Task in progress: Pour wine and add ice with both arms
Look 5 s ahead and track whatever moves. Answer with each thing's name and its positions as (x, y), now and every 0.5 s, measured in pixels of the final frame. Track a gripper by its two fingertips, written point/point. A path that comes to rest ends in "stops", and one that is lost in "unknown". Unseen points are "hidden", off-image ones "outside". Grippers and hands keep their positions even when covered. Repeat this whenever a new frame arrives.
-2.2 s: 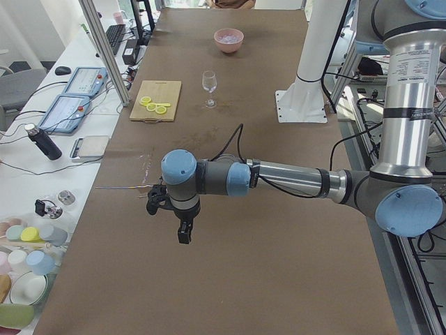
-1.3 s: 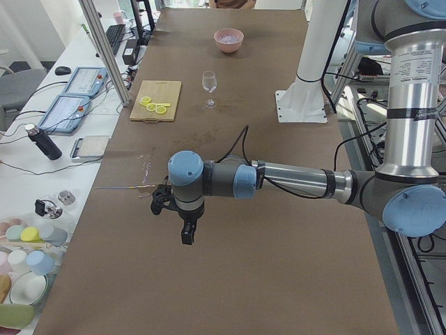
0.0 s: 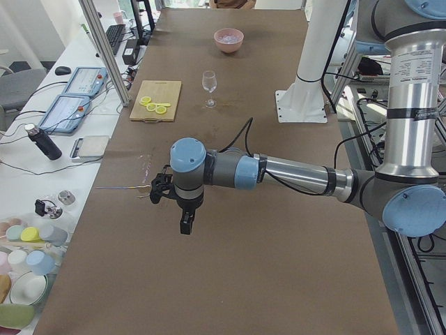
robot's left gripper: (188, 231)/(194, 207) (187, 232)/(193, 207) (186, 196)/(188, 175) (199, 159)/(199, 141) (208, 158)/(208, 139) (211, 163)/(210, 144) (219, 163)/(217, 146) (222, 170)/(220, 154) (216, 179)/(215, 163) (213, 175)/(213, 161) (210, 173)/(210, 159)

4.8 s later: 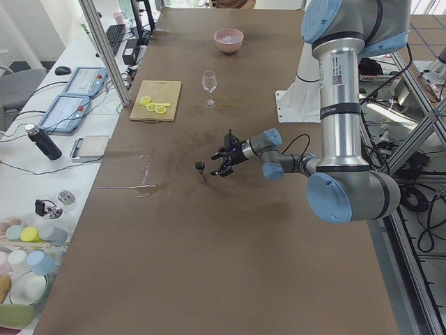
robot's left gripper: (211, 174)/(212, 160) (208, 174)/(209, 161) (206, 179)/(207, 165) (205, 179)/(205, 166) (204, 178)/(205, 166) (204, 178)/(205, 166) (203, 178)/(204, 165) (202, 179)/(203, 165) (198, 179)/(199, 166) (197, 181)/(197, 168) (195, 177)/(195, 170)

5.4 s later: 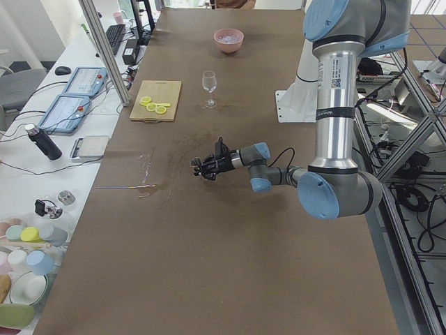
small steel jigger: (198, 169) (194, 159) (194, 143) (195, 134) (198, 119) (204, 106) (206, 93) (209, 87) (214, 81) (215, 77) (215, 74)
robot's left gripper: (194, 174)/(194, 170) (189, 165)/(190, 161) (189, 147)/(190, 144) (191, 140)/(192, 137) (193, 124)/(195, 121) (202, 112)/(204, 109) (202, 98)/(204, 96) (205, 90)/(207, 87) (210, 85)/(212, 83) (213, 82)/(215, 80) (212, 79)/(214, 77)

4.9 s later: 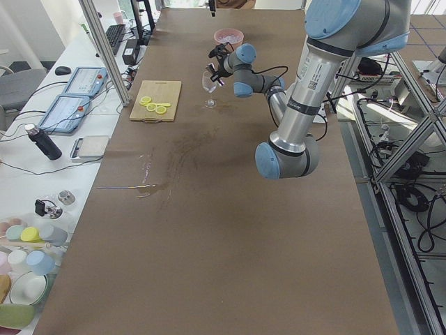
small steel jigger: (215, 75) (215, 72) (216, 70) (217, 68) (216, 69) (214, 70) (213, 70) (212, 70) (212, 69) (213, 68) (213, 65)

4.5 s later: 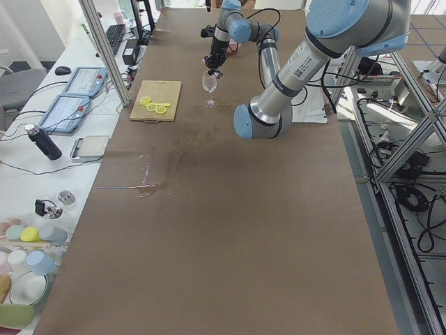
small steel jigger: (213, 68) (213, 65) (214, 63) (214, 61) (213, 60) (212, 64) (209, 71) (197, 79) (184, 88) (185, 104) (188, 120)
robot's left gripper: (210, 76)/(213, 75) (210, 74)/(213, 73) (211, 72)/(214, 72) (212, 69)/(215, 69) (211, 67)/(214, 67) (212, 73)/(215, 73) (207, 78)/(210, 77) (194, 83)/(197, 82) (180, 93)/(182, 91) (172, 120)/(174, 117) (182, 136)/(183, 133)

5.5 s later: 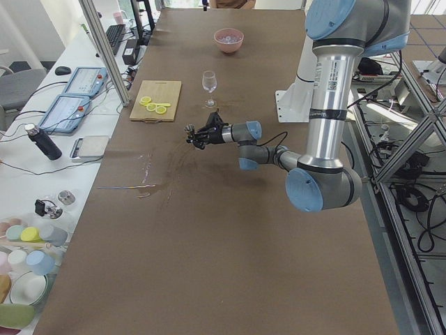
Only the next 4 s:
small steel jigger: (192, 137) (194, 139) (196, 140) (198, 143) (200, 146) stops
robot's left gripper: (187, 141)/(188, 138) (189, 144)/(191, 141) (190, 143)/(191, 141) (192, 148)/(194, 145) (193, 148)/(194, 145) (193, 149)/(195, 142) (193, 149)/(197, 139) (197, 152)/(202, 139) (201, 150)/(208, 137)

